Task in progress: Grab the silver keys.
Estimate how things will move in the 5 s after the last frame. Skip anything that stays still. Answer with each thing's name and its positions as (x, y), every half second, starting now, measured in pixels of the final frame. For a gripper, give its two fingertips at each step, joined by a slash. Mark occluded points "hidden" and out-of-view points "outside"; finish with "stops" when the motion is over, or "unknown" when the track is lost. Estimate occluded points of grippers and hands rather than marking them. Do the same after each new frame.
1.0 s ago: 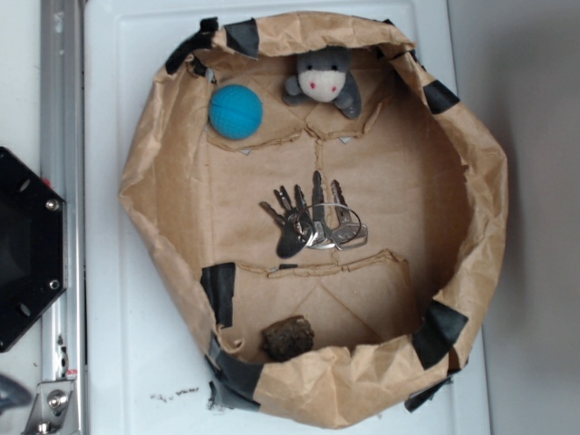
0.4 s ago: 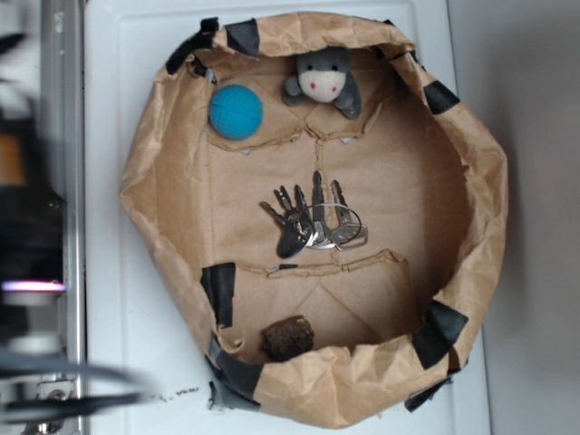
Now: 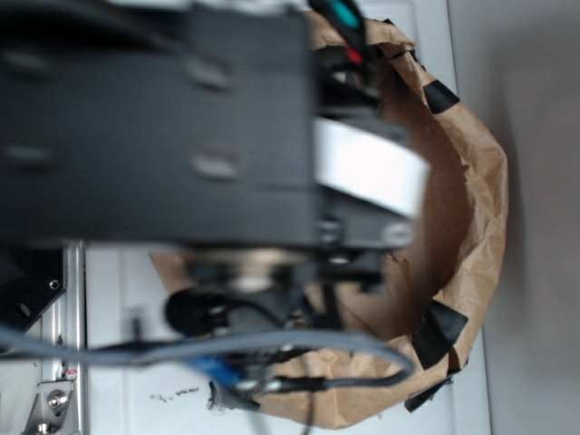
black robot gripper: (231, 186)/(313, 195) (251, 146)/(327, 164) (264, 144)/(338, 162) (279, 144)/(351, 162) (286, 145)/(357, 163) (308, 149)/(378, 166) (332, 153)/(400, 170) (333, 157)/(399, 174) (317, 166)/(381, 184) (305, 180)/(366, 196) (294, 196)/(350, 212)

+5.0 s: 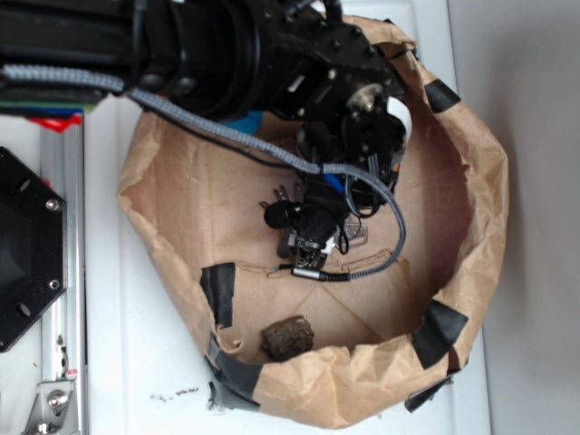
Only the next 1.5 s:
bunch of silver keys: (314, 220) (312, 218) (306, 208) (303, 194)
black robot gripper: (294, 196)/(350, 212) (311, 200)/(331, 206) (311, 193)/(322, 197) (310, 180)/(321, 183)

